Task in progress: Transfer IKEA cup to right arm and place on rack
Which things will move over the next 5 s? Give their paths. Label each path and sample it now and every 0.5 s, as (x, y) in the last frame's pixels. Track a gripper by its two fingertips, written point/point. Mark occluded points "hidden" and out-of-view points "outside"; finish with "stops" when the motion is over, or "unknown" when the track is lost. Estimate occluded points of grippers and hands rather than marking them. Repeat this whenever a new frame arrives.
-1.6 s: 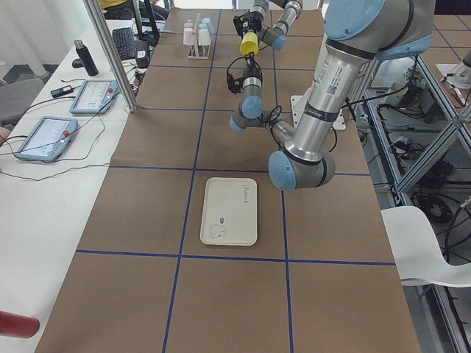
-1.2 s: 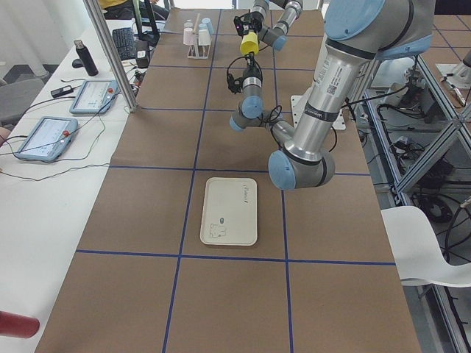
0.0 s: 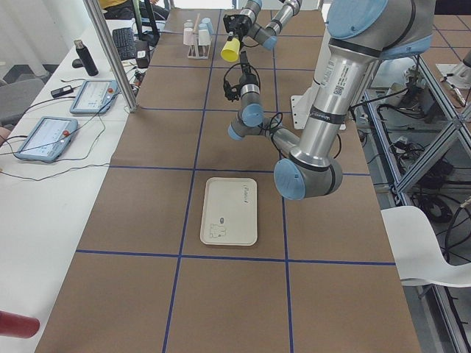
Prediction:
yellow cup: (231, 49) (215, 38) (199, 26) (185, 16) (186, 15) (187, 14) (188, 13) (188, 14) stops
robot's left gripper: (248, 69)/(244, 53) (238, 74)/(235, 57) (236, 79)/(233, 62) (235, 83)/(232, 66) (233, 86)/(231, 69) stops
robot's right gripper: (230, 42)/(233, 54) (207, 48)/(209, 53) (188, 33)/(191, 32) (185, 14)/(187, 10) (181, 5)/(183, 1) (186, 11)/(188, 7) (187, 13)/(189, 9) (187, 14)/(189, 10) (188, 16)/(190, 12) stops

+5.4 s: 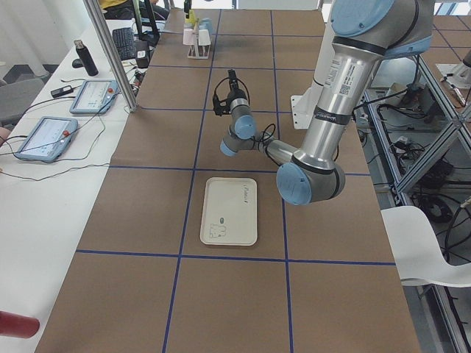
robot's left gripper: (233, 88)/(231, 71) (231, 88)/(229, 71) (217, 99)/(217, 80) (193, 136)/(201, 116) (158, 182)/(174, 164) (143, 219)/(162, 200) (154, 228)/(171, 206) (165, 234)/(182, 212) (174, 239)/(189, 216) (174, 239)/(186, 214) (181, 248)/(189, 223)
robot's right gripper: (189, 20)/(191, 16) (188, 19)/(191, 13) (189, 14)/(192, 9) (203, 11)/(205, 6) (210, 14)/(211, 10) (217, 13)/(216, 7) (224, 8)/(222, 2) (230, 7)/(227, 1) (232, 7)/(229, 0) stops

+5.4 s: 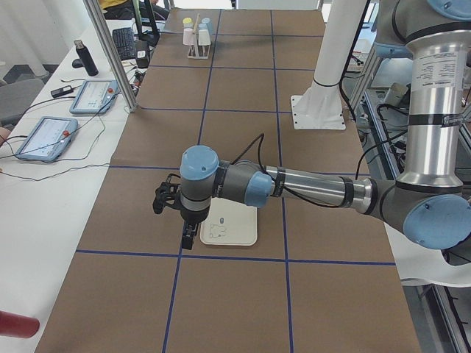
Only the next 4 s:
robot's left gripper: (188, 246)/(196, 221) (202, 249)/(209, 224) (205, 242)/(211, 218) (206, 241)/(213, 217) (206, 243)/(216, 219) (203, 239)/(214, 215) (202, 238)/(213, 215) (203, 242)/(215, 218) (203, 253)/(214, 229)

